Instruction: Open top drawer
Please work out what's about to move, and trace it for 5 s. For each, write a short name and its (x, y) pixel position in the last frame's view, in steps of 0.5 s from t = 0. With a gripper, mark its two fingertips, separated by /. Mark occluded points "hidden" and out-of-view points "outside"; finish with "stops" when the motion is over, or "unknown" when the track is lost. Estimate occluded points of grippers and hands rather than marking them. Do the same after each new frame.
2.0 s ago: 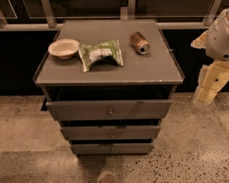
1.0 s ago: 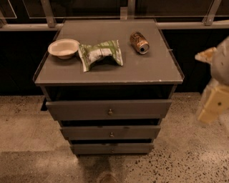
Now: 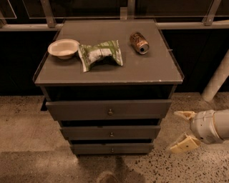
robot gripper: (174, 113)/(170, 150) (172, 119)/(170, 143) (170, 125)/(169, 137) (167, 126)/(168, 129) (164, 116)/(165, 120) (161, 107)/(161, 110) (155, 97)/(155, 99) (153, 95)/(154, 98) (152, 94)/(153, 96) (151, 97)/(152, 100) (151, 97)/(152, 99)

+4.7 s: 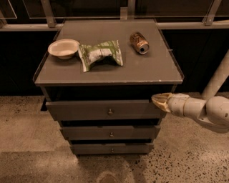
gray top drawer: (109, 106) (109, 106) (109, 106) (109, 106) (109, 106) (109, 107) (109, 107) (109, 108) (109, 108) (109, 109) (109, 111)
robot gripper: (151, 97)/(152, 100) (151, 96)/(152, 99) (149, 94)/(150, 97) (148, 92)/(148, 95) (147, 93)/(147, 95) (147, 93)/(148, 95) (147, 93)/(148, 96) (147, 94)/(148, 97) (147, 96)/(147, 98) (146, 97)/(147, 99) (145, 99)/(145, 101)

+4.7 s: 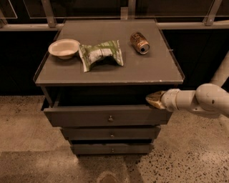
gray top drawer: (109, 110) (109, 111) (109, 112) (109, 114) (109, 117) (109, 119) (109, 119) (109, 121) (108, 124) (108, 126) (108, 127)
robot gripper: (146, 98)/(146, 100) (144, 100)/(145, 102) (143, 102)/(143, 104) (142, 105)/(143, 107) (142, 110)/(142, 112) (139, 113)/(140, 115) (138, 113)/(139, 115) (138, 118)/(138, 120) (137, 125)/(137, 127) (142, 127)/(143, 130) (147, 130)/(148, 132)

